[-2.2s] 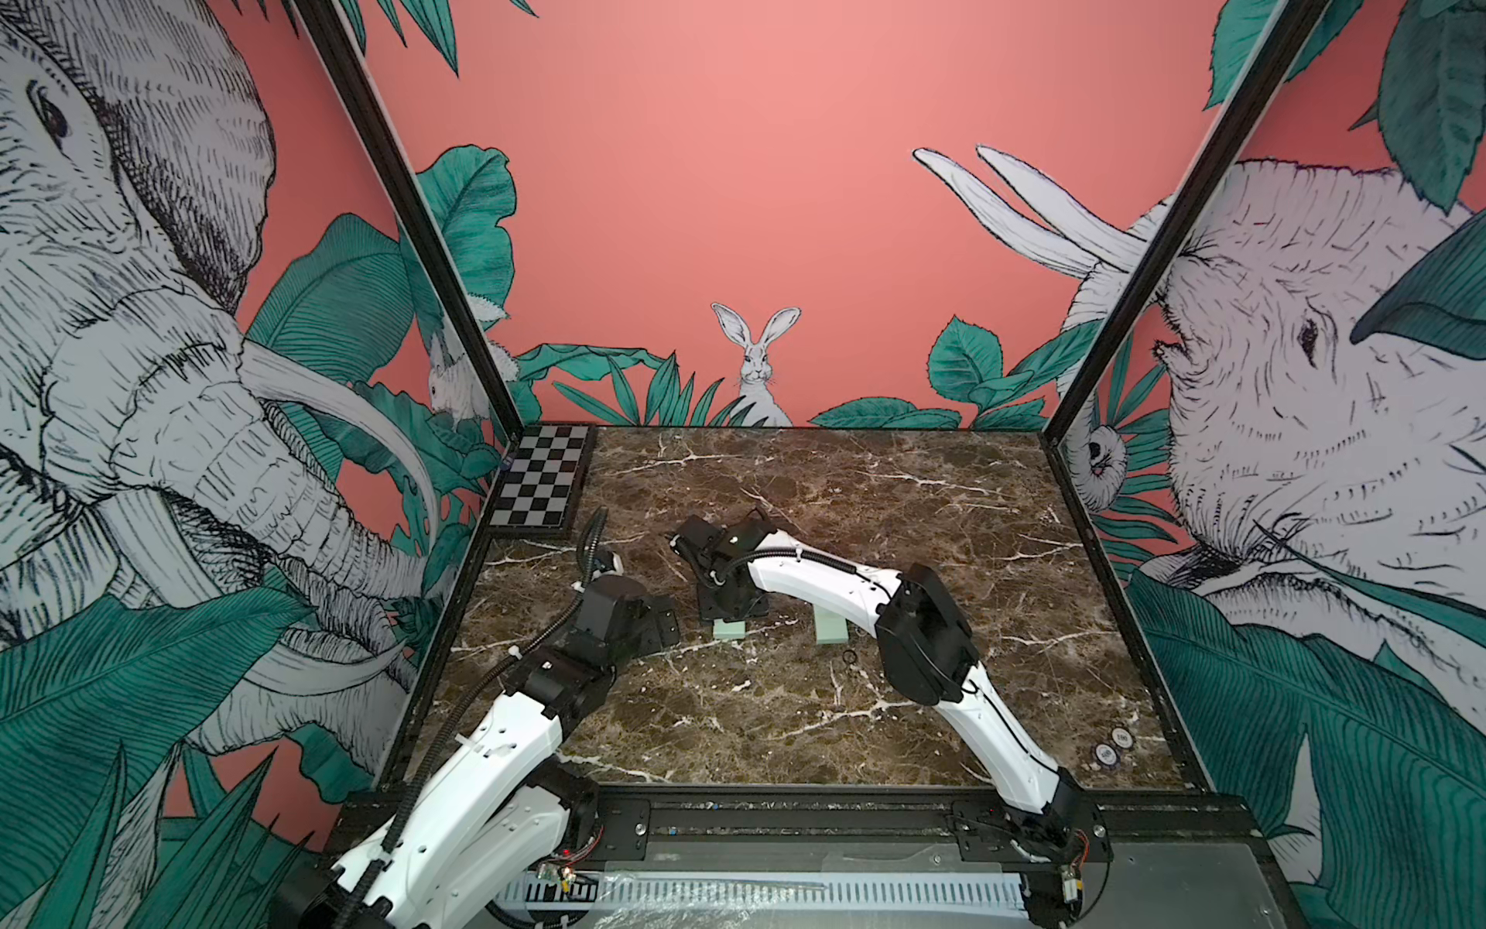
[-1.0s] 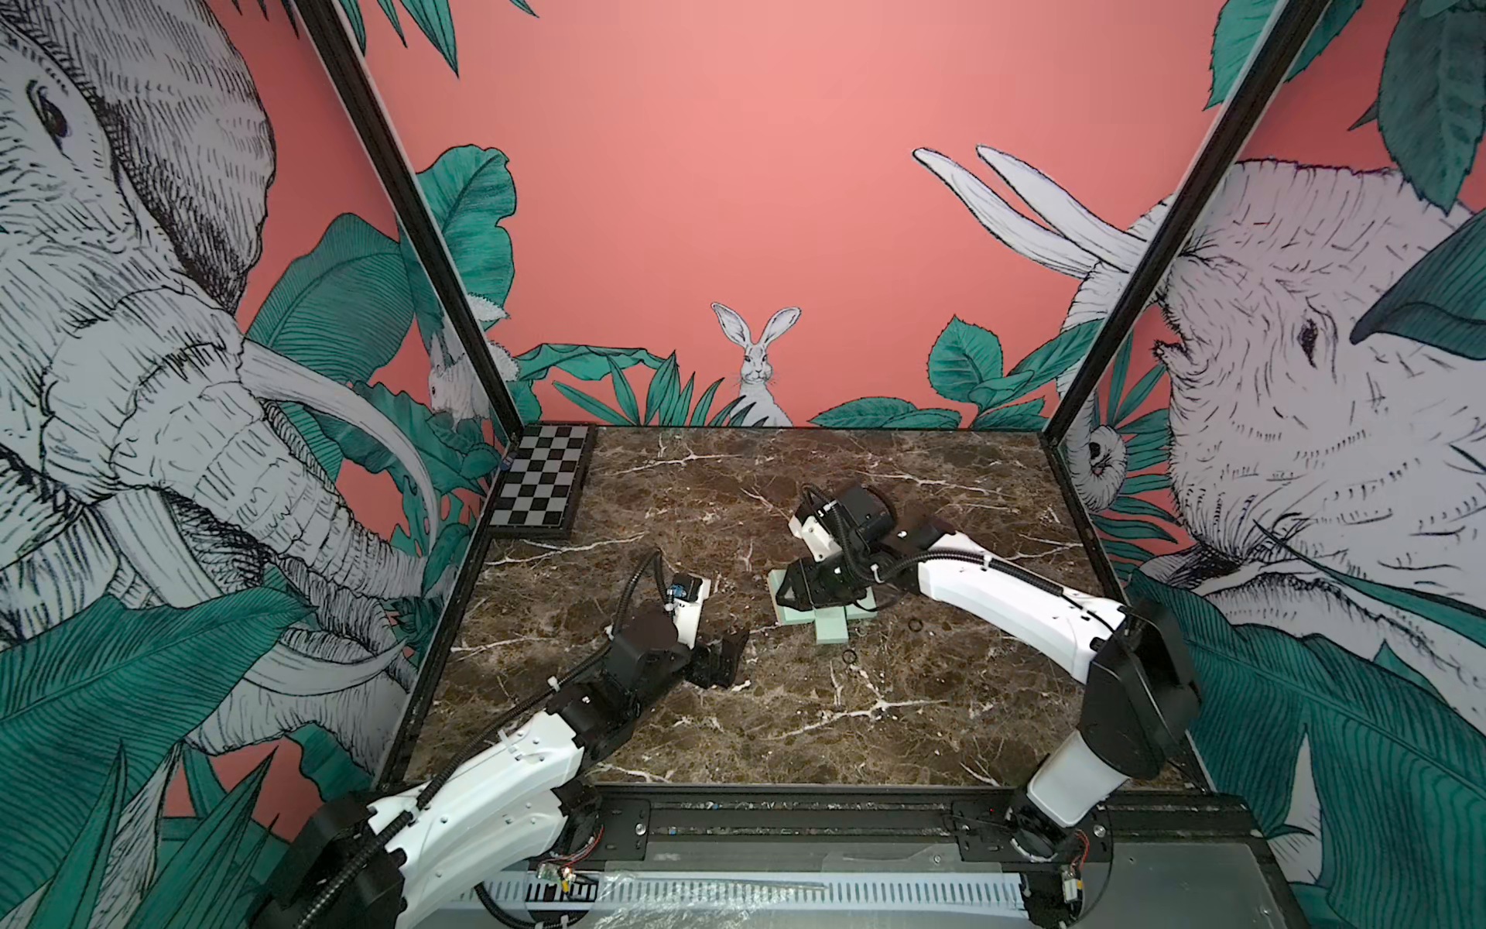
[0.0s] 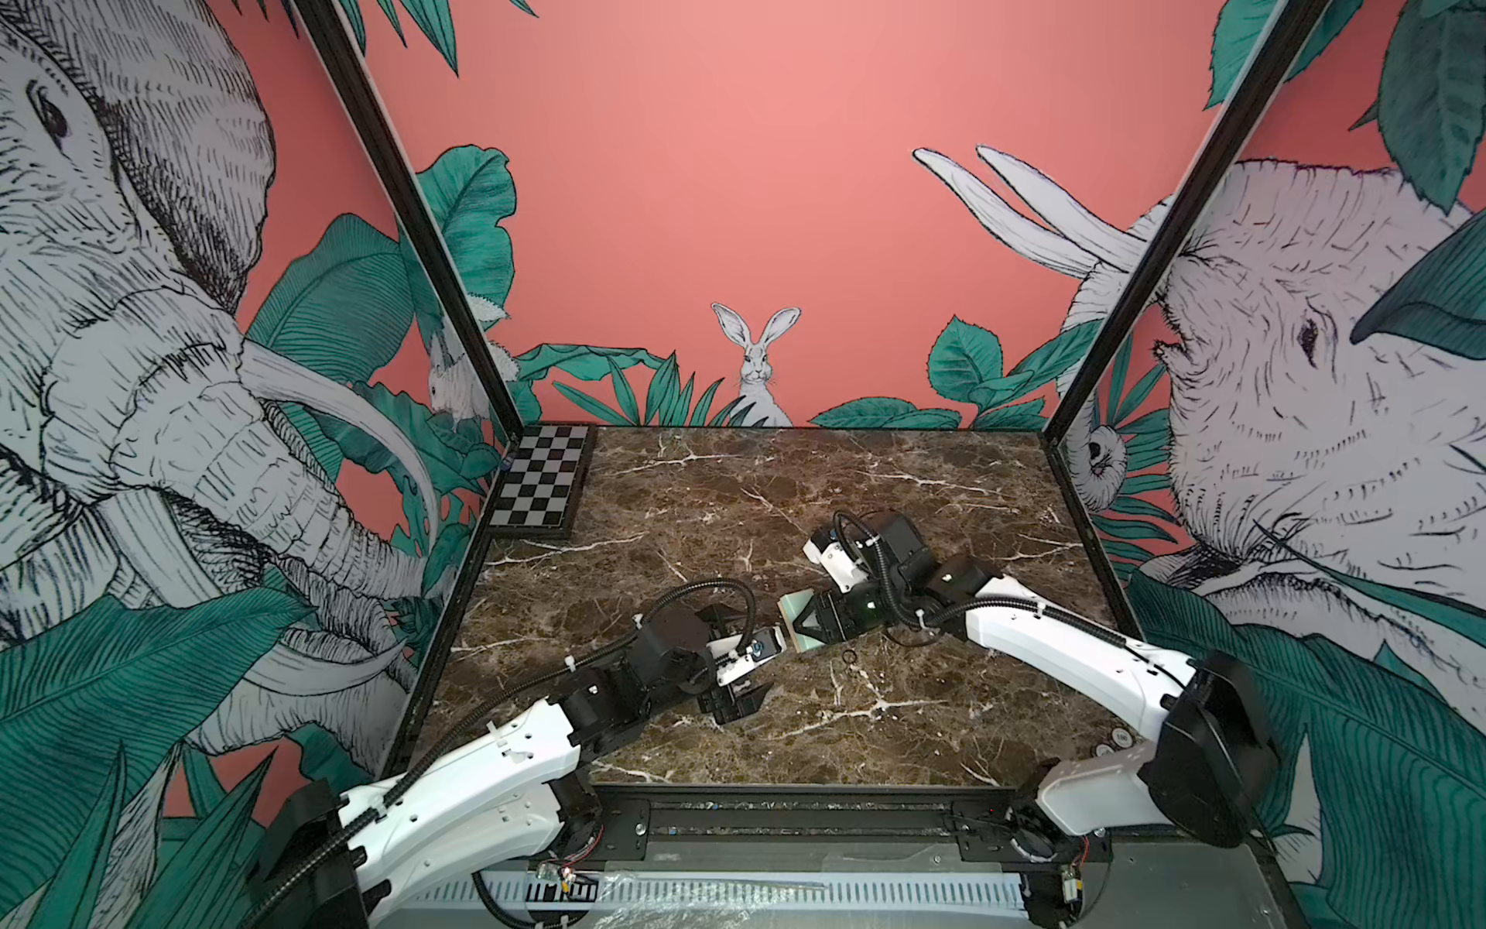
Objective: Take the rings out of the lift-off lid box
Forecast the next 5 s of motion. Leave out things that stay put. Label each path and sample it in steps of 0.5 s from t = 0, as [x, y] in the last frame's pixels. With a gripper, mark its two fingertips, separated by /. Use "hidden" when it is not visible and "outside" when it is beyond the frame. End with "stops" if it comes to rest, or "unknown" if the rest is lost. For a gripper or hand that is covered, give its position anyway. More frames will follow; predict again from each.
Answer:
robot's left gripper: [748, 618]/[771, 682] [760, 600]/[788, 660] [764, 600]/[791, 660] [764, 597]/[790, 652] [766, 600]/[789, 651] [767, 602]/[788, 650] [768, 602]/[788, 650] [773, 599]/[792, 647] [776, 599]/[795, 647] [780, 600]/[798, 648] [769, 625]/[782, 673]

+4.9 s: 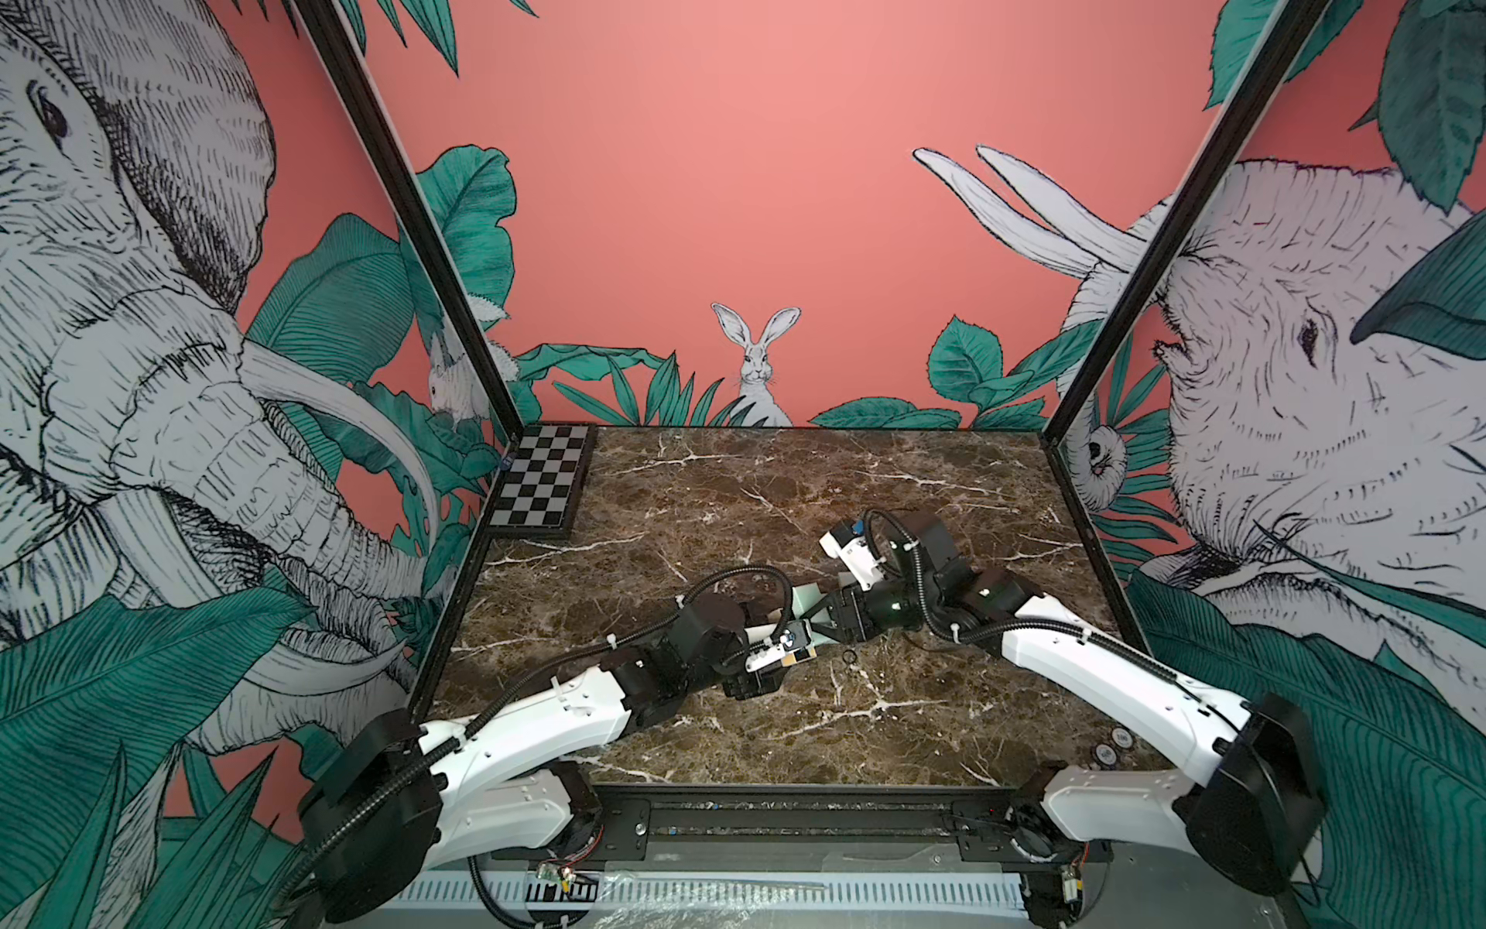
mint green box lid: [813, 615] [851, 617] [889, 618] [908, 659] [906, 679] stops
tan box base with black insert: [787, 639] [781, 638] [776, 636] [741, 621] [719, 613] [717, 615] [732, 630] [735, 639] stops
robot's left gripper: [774, 617]/[788, 665] [761, 628]/[778, 675] [746, 625]/[774, 665] [710, 619]/[752, 638] [687, 606]/[731, 616] [676, 630]/[719, 640] [705, 637]/[745, 651] [699, 623]/[754, 639] [664, 622]/[722, 622] [650, 641]/[701, 630] [654, 648]/[703, 636]
robot's right gripper: [802, 623]/[818, 617] [814, 615]/[834, 609] [862, 625]/[888, 621] [893, 671]/[920, 670] [884, 679]/[925, 678] [871, 627]/[929, 626] [837, 606]/[890, 607] [823, 611]/[875, 610] [772, 629]/[806, 625] [741, 644]/[760, 643] [731, 645]/[745, 645]

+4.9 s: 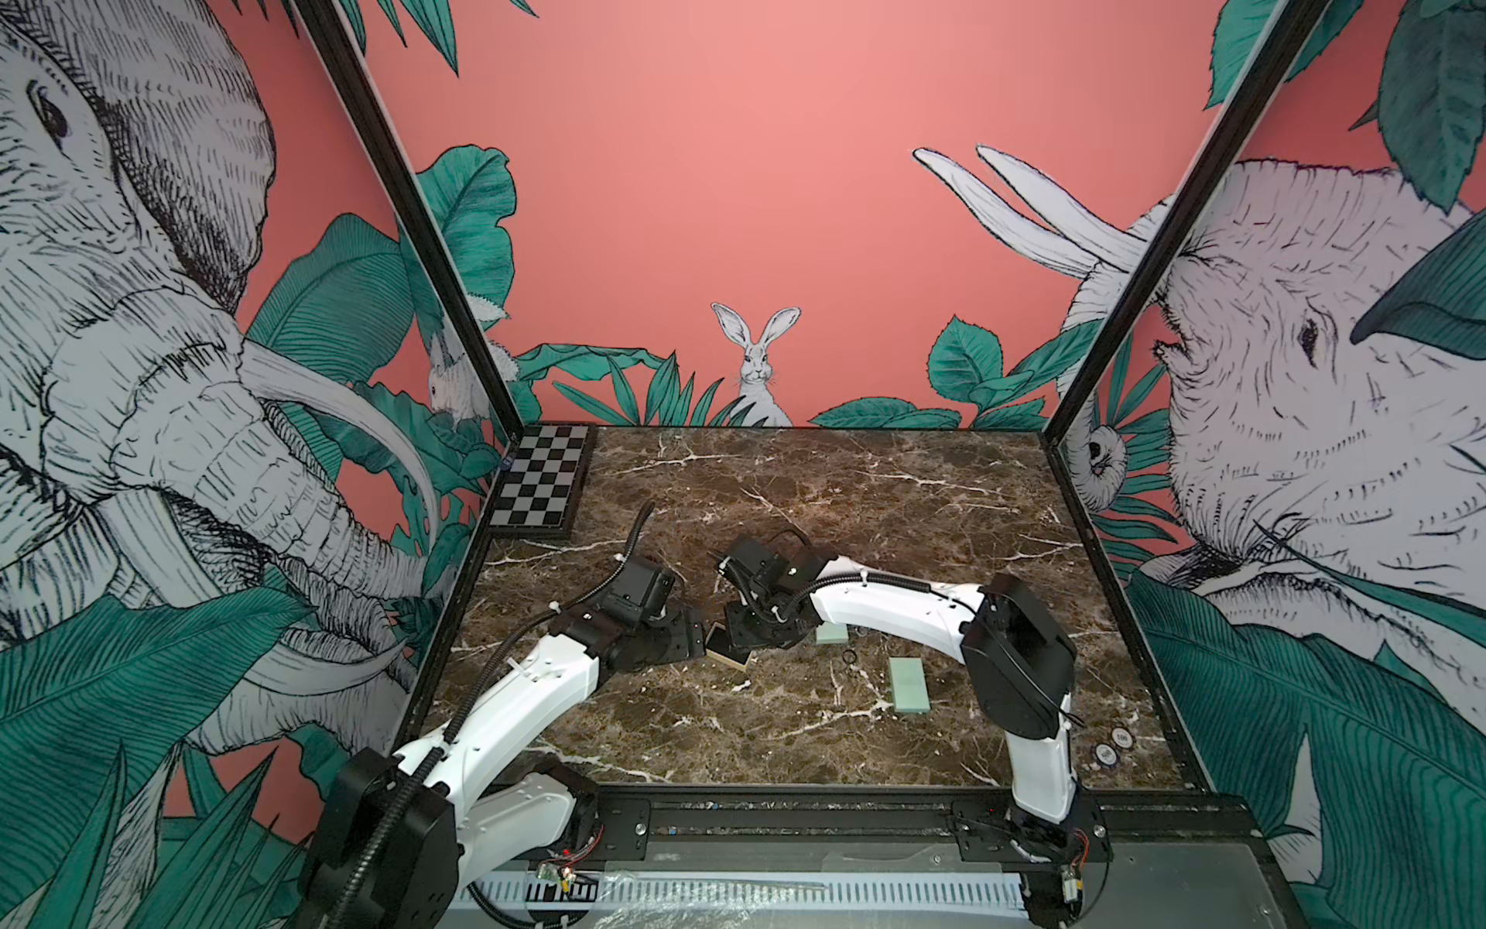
robot's left gripper: [654, 647]/[703, 636] [654, 653]/[701, 641] [657, 662]/[700, 649] [664, 665]/[704, 650] [668, 667]/[704, 651] [666, 679]/[697, 661] [676, 673]/[707, 656] [700, 655]/[723, 643] [709, 654]/[724, 647] stops

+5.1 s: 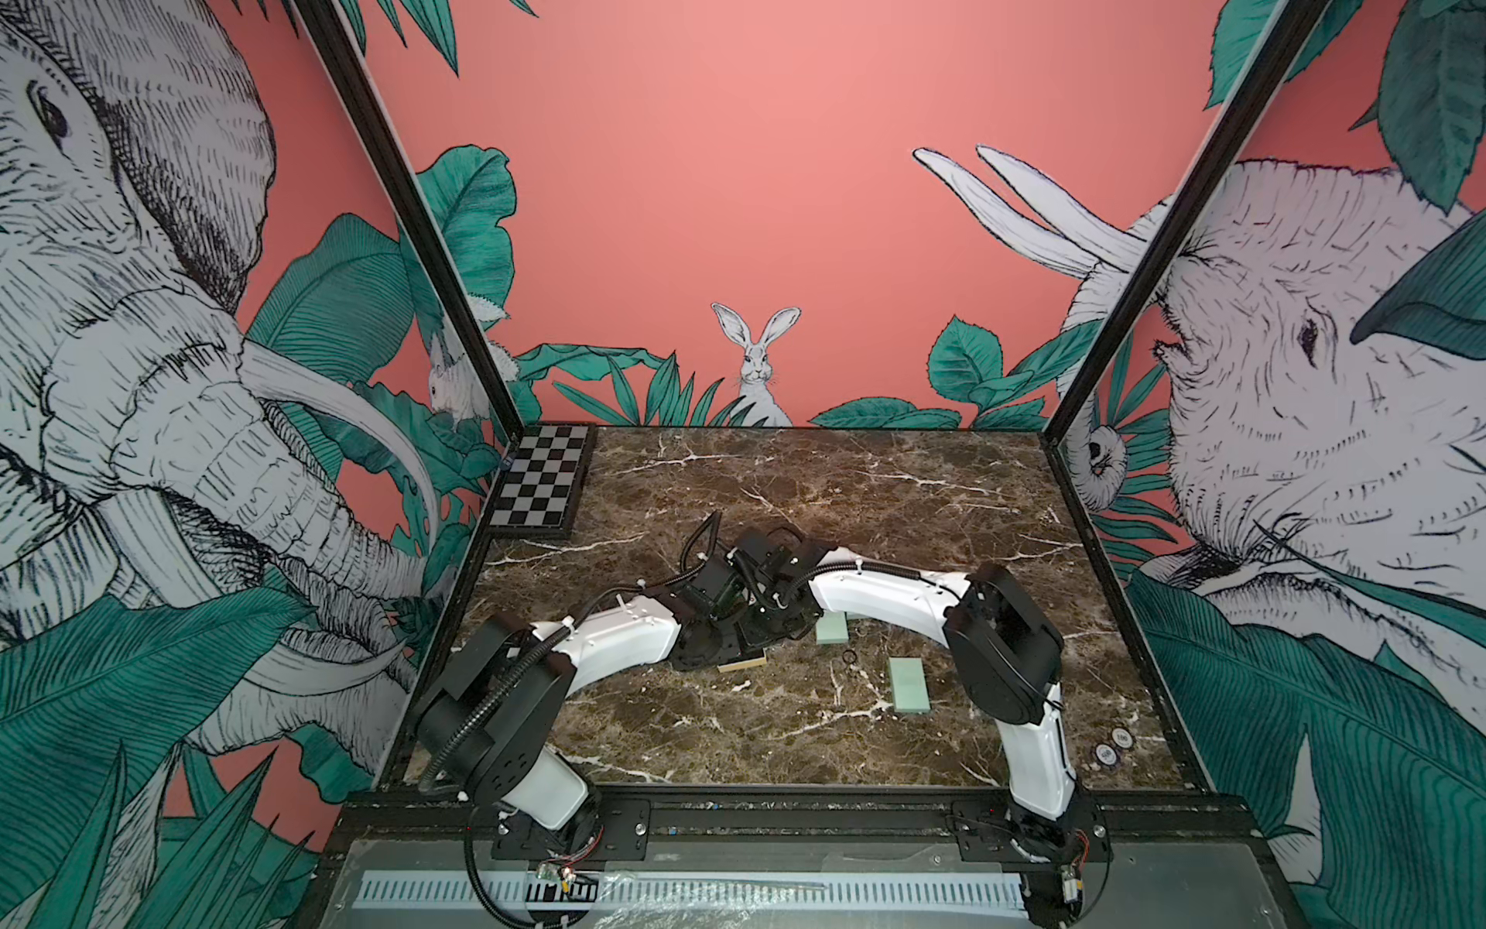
robot's right gripper: [746, 644]/[746, 644] [743, 640]/[743, 640] [751, 637]/[751, 637] [769, 631]/[769, 631] [781, 631]/[787, 631] [776, 635]/[788, 634] [742, 662]/[751, 661] [742, 659]/[751, 658] [744, 662]/[754, 660] [740, 666]/[753, 663] [733, 660]/[741, 658]

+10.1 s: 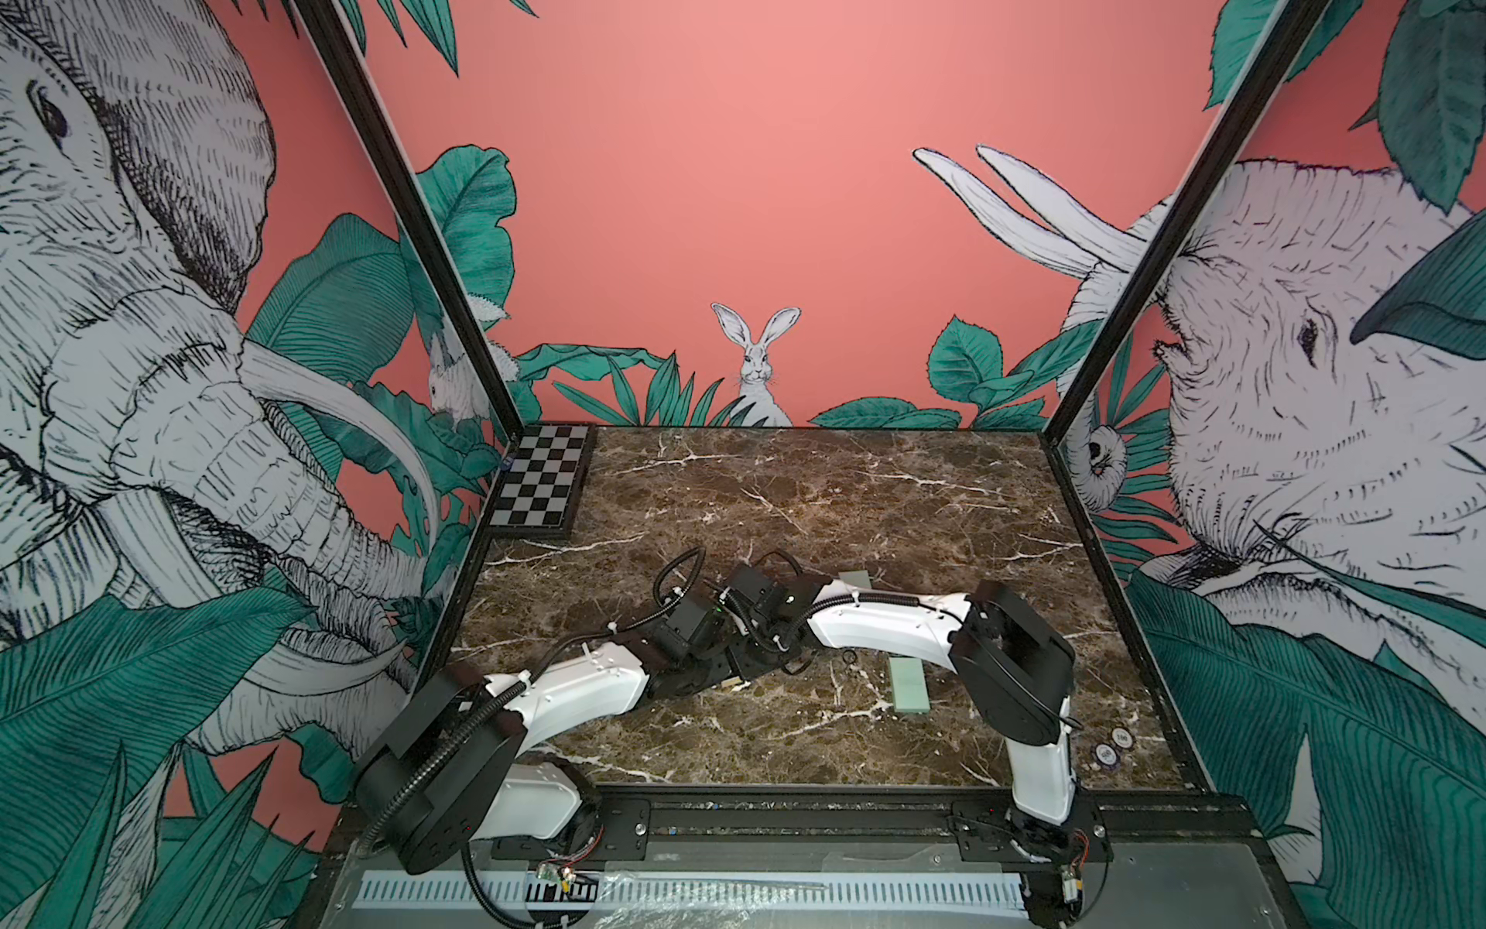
robot's left gripper: [715, 669]/[723, 665] [715, 669]/[723, 665] [717, 668]/[724, 665] [719, 668]/[725, 665] [721, 667]/[726, 664] [719, 668]/[726, 665] [707, 664]/[727, 658] [703, 665]/[731, 659] [699, 656]/[740, 648] [684, 644]/[740, 641] [684, 644]/[739, 648]
robot's right gripper: [737, 671]/[749, 667] [744, 668]/[744, 668] [748, 661]/[748, 661] [753, 656]/[753, 656] [756, 651]/[756, 651] [771, 639]/[771, 639] [796, 653]/[796, 653] [798, 658]/[809, 657] [800, 643]/[832, 636] [866, 656]/[924, 646] [878, 676]/[937, 671]

